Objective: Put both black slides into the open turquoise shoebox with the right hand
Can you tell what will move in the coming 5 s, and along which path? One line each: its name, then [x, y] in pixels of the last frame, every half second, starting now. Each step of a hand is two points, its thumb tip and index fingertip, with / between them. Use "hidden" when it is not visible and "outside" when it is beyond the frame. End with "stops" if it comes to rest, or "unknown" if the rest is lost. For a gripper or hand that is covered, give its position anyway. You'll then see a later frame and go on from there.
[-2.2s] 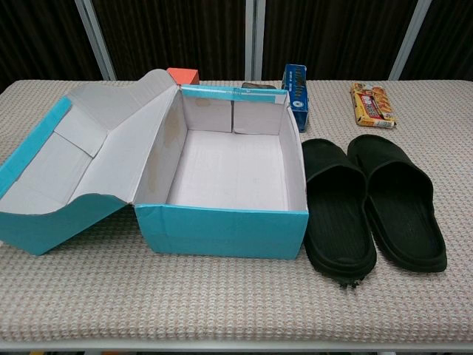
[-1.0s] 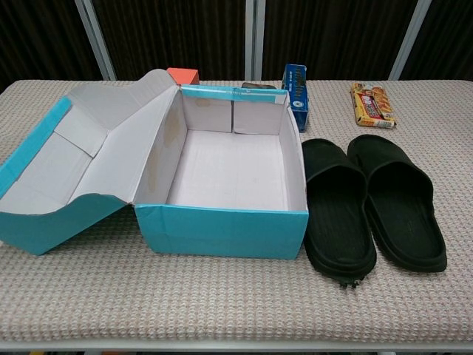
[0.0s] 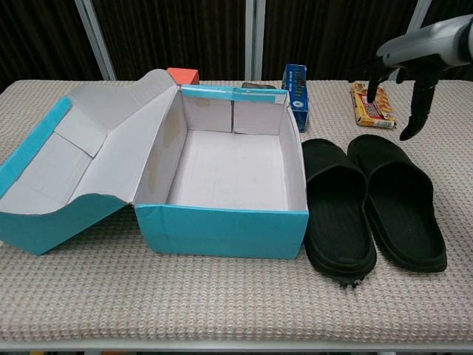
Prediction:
black slide with frayed heel: [338, 210] [338, 210] [338, 210] [338, 210] [339, 211] [346, 199] [367, 151] [357, 90] [295, 79] [223, 80] [183, 98]
five-fingered robot hand: [402, 138]/[350, 80] [375, 167]/[321, 117] [355, 170]/[308, 124] [352, 174]/[308, 132] [348, 172]/[312, 142] [351, 155]/[316, 131] [387, 109]/[344, 74] [391, 46]/[349, 11] [331, 46]/[299, 6] [259, 61]/[238, 13] [220, 84]/[198, 45]

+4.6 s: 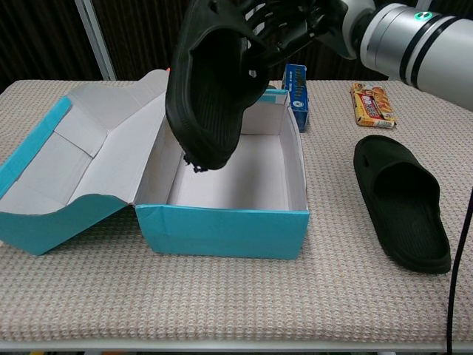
black slide with frayed heel: [213, 80] [175, 103] [165, 116] [158, 127] [168, 133] [192, 141] [202, 157] [205, 159] stops
five-fingered robot hand: [250, 64]/[231, 18] [212, 89]/[190, 52] [199, 100]/[178, 62] [190, 112]/[170, 74] [197, 126]/[180, 88] [219, 137]/[196, 99] [228, 146]/[205, 109] [229, 144]/[206, 101] [225, 130]/[203, 63] [264, 96]/[236, 26] [360, 91]/[317, 33]

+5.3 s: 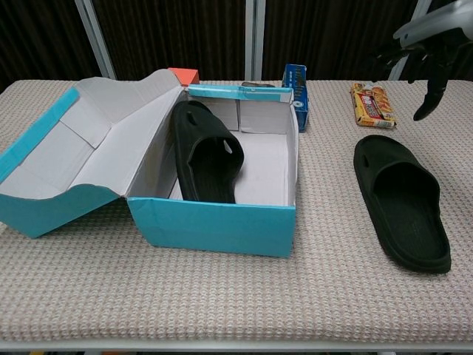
black slide: [404, 204] [404, 204] [404, 204] [404, 204] [404, 203] [404, 200] [393, 180] [360, 126] [308, 75] [273, 78] [260, 112]
five-fingered robot hand: [415, 118]/[358, 68] [409, 157]/[353, 112] [412, 167]/[352, 127] [418, 172]/[355, 135] [419, 170]/[362, 135] [415, 165]/[366, 138] [409, 147]/[360, 115] [387, 91]/[346, 49] [336, 37]/[310, 3] [308, 43]/[286, 17] [293, 83]/[275, 49]

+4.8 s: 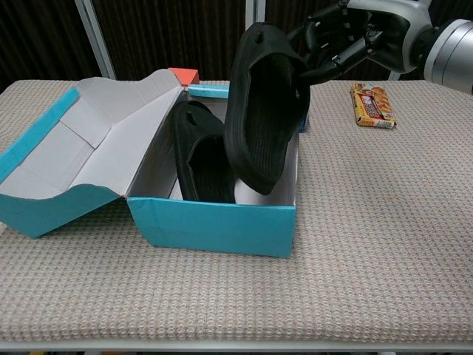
black slide: [265, 107] [252, 119] [248, 131] [253, 141] [258, 146] [257, 151] [253, 157] [253, 157] [253, 157] [257, 163] [256, 160]
five-fingered robot hand: [301, 78]/[282, 43] [282, 92]/[265, 57] [276, 107]/[259, 72] [279, 117]/[261, 82] [281, 123]/[263, 89] [284, 128]/[264, 96] [287, 122]/[255, 68] [276, 103]/[246, 43] [242, 117]/[214, 56] [246, 136]/[219, 80] [248, 110]/[220, 49]

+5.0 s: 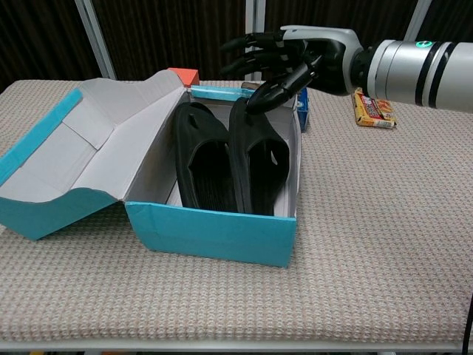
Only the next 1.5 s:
five-fingered robot hand: [248, 110]/[220, 49] [326, 92]/[289, 16] [457, 130]/[410, 37] outside

